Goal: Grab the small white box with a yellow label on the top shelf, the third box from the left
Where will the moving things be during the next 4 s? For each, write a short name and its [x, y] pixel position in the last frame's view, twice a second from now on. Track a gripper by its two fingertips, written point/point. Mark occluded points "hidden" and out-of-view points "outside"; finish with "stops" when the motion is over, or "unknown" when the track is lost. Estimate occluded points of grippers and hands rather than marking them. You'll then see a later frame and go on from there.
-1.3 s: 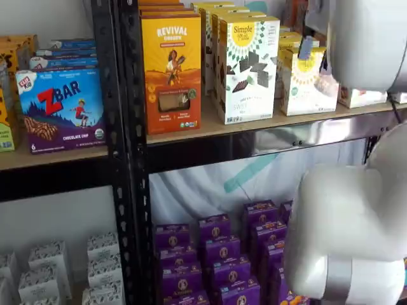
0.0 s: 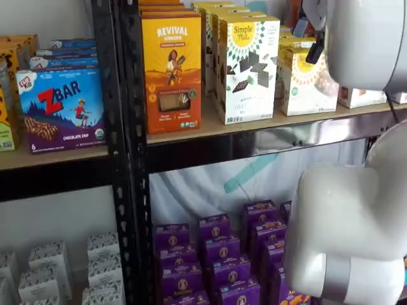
robot gripper: [311, 63]/[298, 37] [315, 69]/[300, 44] [320, 74]/[303, 49] [320, 77]/[304, 51] [317, 78]/[303, 53] [315, 78]/[306, 58] [314, 77]/[308, 62] [317, 77]/[311, 62] [321, 76]/[314, 62]

